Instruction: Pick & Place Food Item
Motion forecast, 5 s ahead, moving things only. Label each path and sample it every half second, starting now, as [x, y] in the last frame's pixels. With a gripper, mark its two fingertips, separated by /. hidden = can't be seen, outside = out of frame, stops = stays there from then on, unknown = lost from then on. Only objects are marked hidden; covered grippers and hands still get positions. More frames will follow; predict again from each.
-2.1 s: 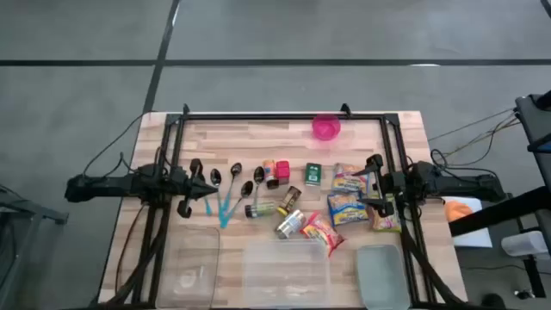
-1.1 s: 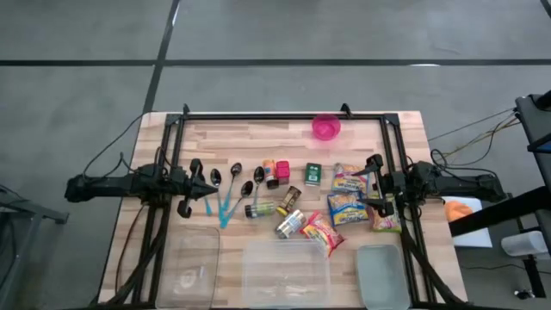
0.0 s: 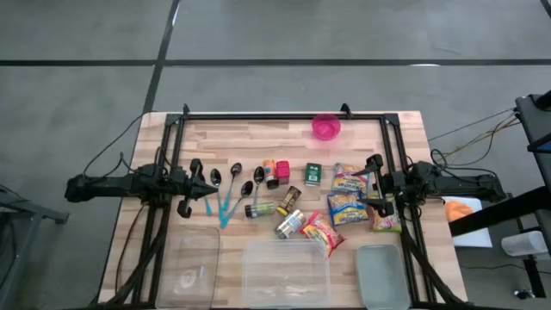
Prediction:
robot's right gripper: [356, 199]/[352, 176] [356, 199]/[352, 176] [358, 198]/[351, 177] [354, 189]/[346, 178] [348, 188]/[344, 176] [340, 178]/[343, 167] [336, 170]/[350, 160] [335, 167]/[350, 158] [334, 168]/[348, 158] [333, 173]/[345, 161] [334, 178]/[346, 167]

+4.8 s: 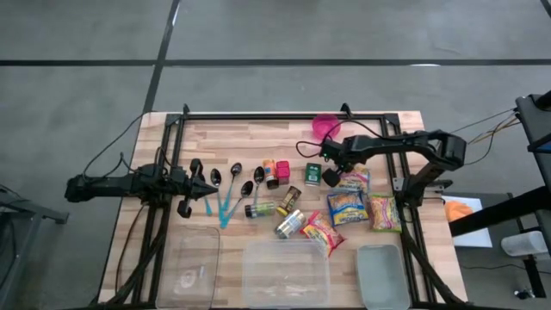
light blue snack bag: [351, 177] [352, 177] [352, 175] [352, 174] [351, 171] [343, 164] [331, 176] [320, 207] [315, 231] [312, 251] [306, 262]
robot's right gripper: [333, 176]/[346, 165] [335, 177]/[345, 167] [339, 174]/[343, 170] [340, 172]/[341, 171] [338, 163]/[338, 163] [333, 151]/[333, 151] [329, 165]/[328, 165] [318, 202]/[318, 202] [316, 234]/[316, 234] [310, 249]/[310, 249] [307, 263]/[307, 263]

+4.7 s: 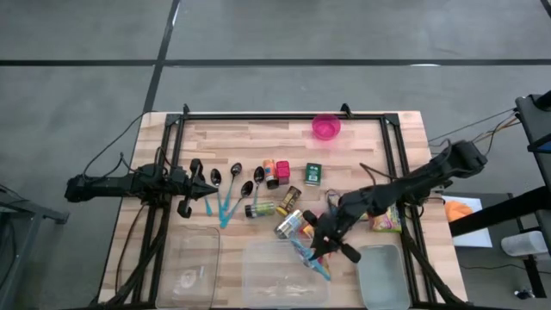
light blue snack bag: [310, 259] [303, 264] [300, 268] stops
robot's right gripper: [308, 258]/[308, 258] [308, 265]/[306, 263] [312, 268]/[302, 259] [314, 252]/[305, 239] [325, 227]/[323, 214] [323, 223]/[325, 211] [324, 226]/[326, 215] [322, 230]/[322, 218] [320, 233]/[320, 222] [321, 230]/[321, 224] [320, 227]/[320, 227]

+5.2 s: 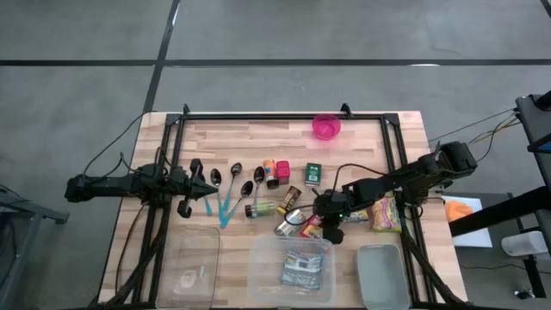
red snack bag: [319, 229] [321, 215] [321, 207] [315, 231] [306, 256] [300, 265] [296, 266] [291, 263] [276, 263] stops
robot's right gripper: [320, 225]/[320, 224] [322, 206]/[322, 205] [324, 198]/[323, 197] [318, 218]/[317, 218] [304, 247]/[304, 246] [297, 259]/[297, 259] [295, 262]/[293, 260] [298, 266]/[292, 255] [299, 251]/[293, 238] [325, 222]/[322, 209] [339, 217]/[335, 205]

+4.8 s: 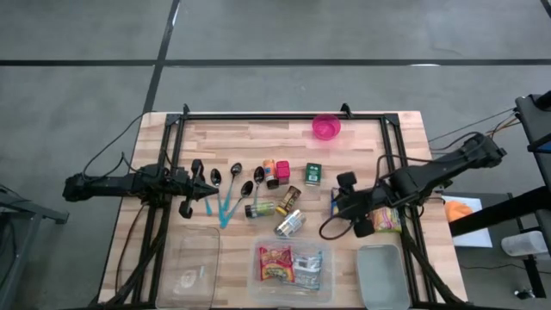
blue and yellow snack bag: [350, 204] [350, 204] [349, 204] [349, 204] [349, 205] [348, 204] [336, 208] [324, 210] [319, 215] stops
robot's right gripper: [337, 216]/[333, 204] [337, 220]/[333, 208] [337, 222]/[334, 211] [339, 221]/[335, 210] [338, 218]/[336, 211] [337, 214]/[337, 214] [327, 210]/[327, 210] [327, 198]/[327, 198] [332, 206]/[332, 206] [321, 210]/[321, 207] [314, 222]/[311, 207]

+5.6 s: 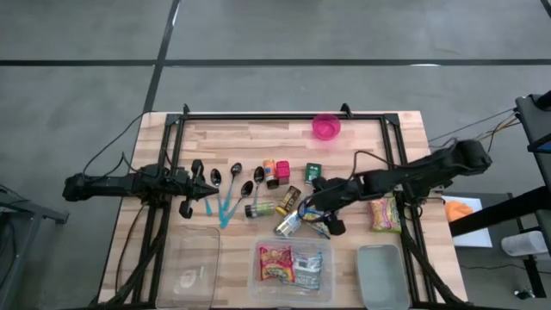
blue and yellow snack bag: [318, 217] [318, 217] [318, 217] [317, 217] [313, 214] [316, 216] [324, 221] [317, 241] [311, 251] [308, 258] [306, 263]
robot's right gripper: [310, 222]/[306, 209] [307, 224]/[302, 211] [308, 223]/[304, 213] [307, 219]/[307, 219] [307, 215]/[307, 215] [311, 203]/[311, 203] [327, 212]/[327, 212] [319, 235]/[319, 235] [308, 252]/[308, 252] [309, 259]/[309, 259] [312, 262]/[304, 253]

